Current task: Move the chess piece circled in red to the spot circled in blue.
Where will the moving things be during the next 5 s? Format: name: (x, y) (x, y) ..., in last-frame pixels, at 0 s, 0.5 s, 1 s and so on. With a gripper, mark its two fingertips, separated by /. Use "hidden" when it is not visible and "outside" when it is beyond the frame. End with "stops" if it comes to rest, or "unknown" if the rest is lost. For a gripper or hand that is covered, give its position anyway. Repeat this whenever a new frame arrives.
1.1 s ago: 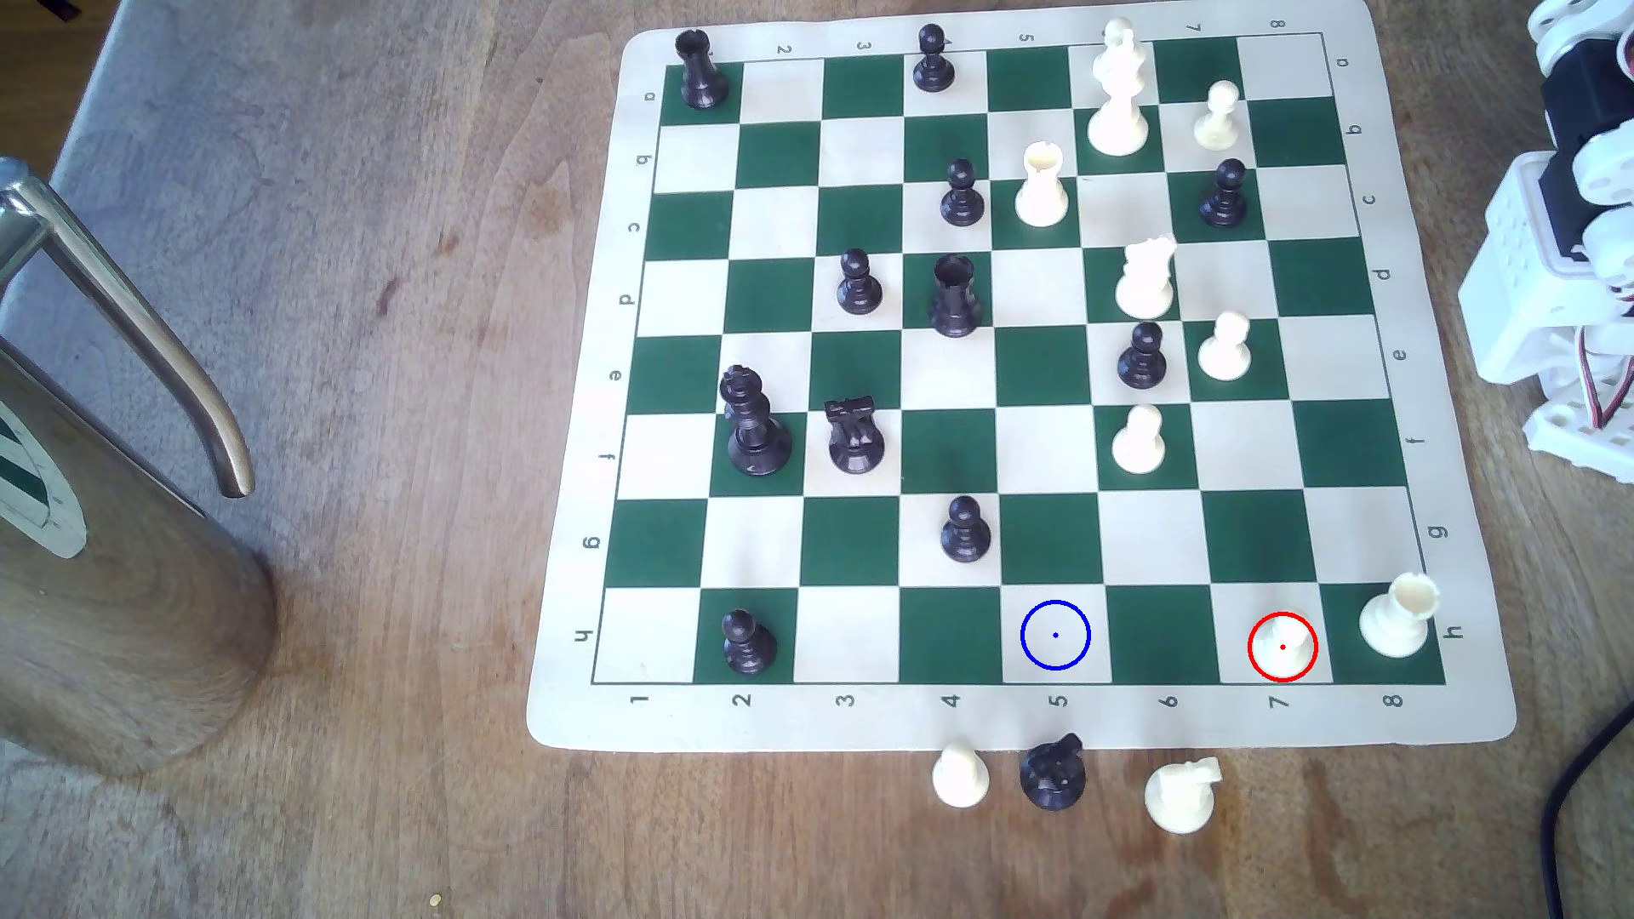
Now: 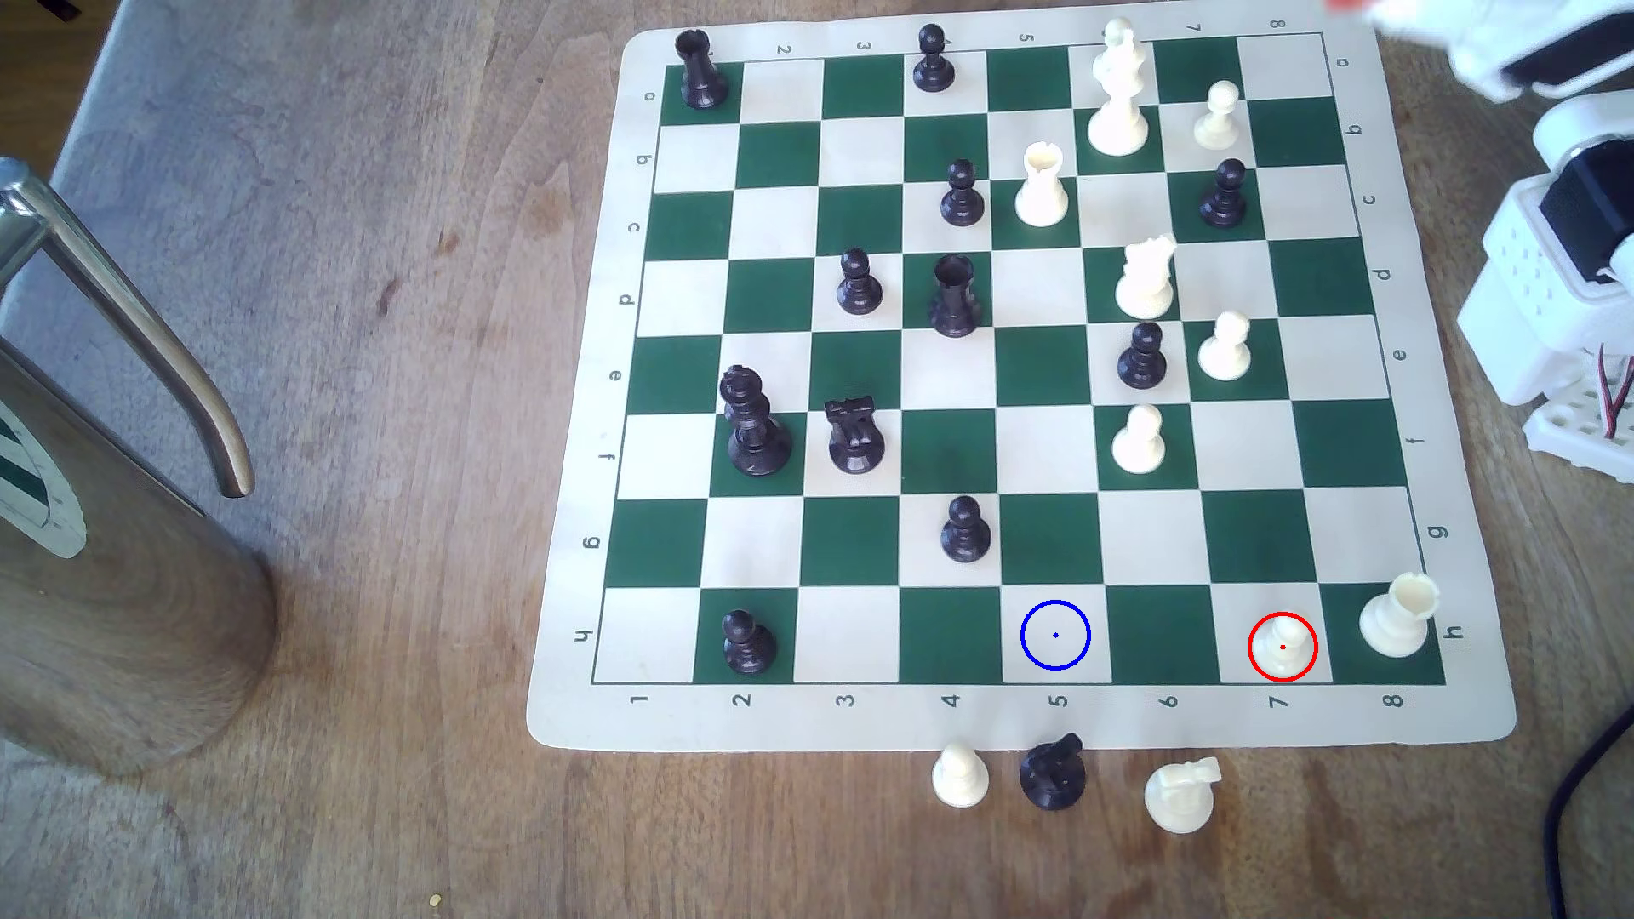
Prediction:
white pawn: (1282, 643) (1282, 643) (1282, 643) (1282, 643) (1282, 643) (1282, 643) (1282, 643) (1282, 642) (1265, 637) (1182, 631) (1099, 624)
gripper: outside (1145, 210)/(1183, 275) (1242, 363)/(1260, 410) (1288, 398)/(1297, 452) (1272, 498)/(1289, 598) (1295, 581)/(1313, 652) (1283, 598)/(1297, 667) (1282, 612)/(1292, 661) (1283, 605)/(1285, 616) (1174, 509)/(1176, 519) (1046, 626)/(1048, 637)

